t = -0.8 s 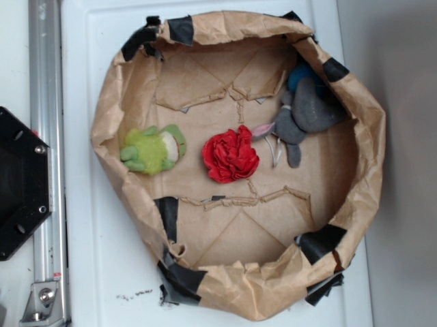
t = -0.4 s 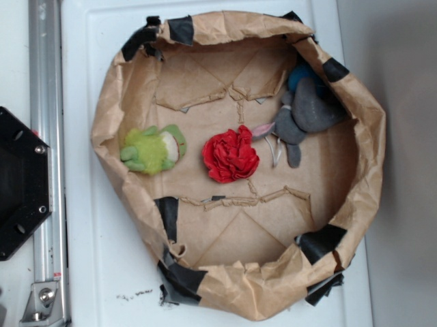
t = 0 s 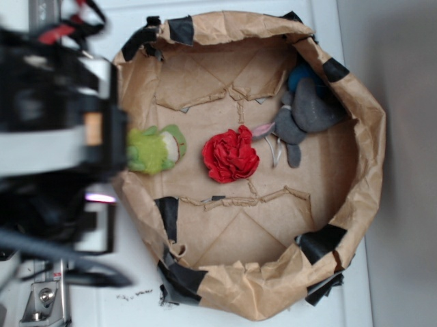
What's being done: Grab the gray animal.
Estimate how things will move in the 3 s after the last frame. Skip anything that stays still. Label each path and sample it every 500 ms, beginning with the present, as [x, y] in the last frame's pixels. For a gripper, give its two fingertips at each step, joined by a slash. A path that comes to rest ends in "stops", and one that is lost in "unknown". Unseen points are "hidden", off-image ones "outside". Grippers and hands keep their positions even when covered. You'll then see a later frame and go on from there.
gray plush bunny: [290, 126] [290, 127] [292, 129] [294, 132] [298, 136] [260, 137] [238, 138]
robot's right gripper: [102, 115]/[100, 215] [230, 144]/[234, 219] [262, 119]/[279, 184] [273, 97]/[295, 155] [298, 96]/[319, 145] [274, 115]/[289, 162] [243, 130]/[252, 191]

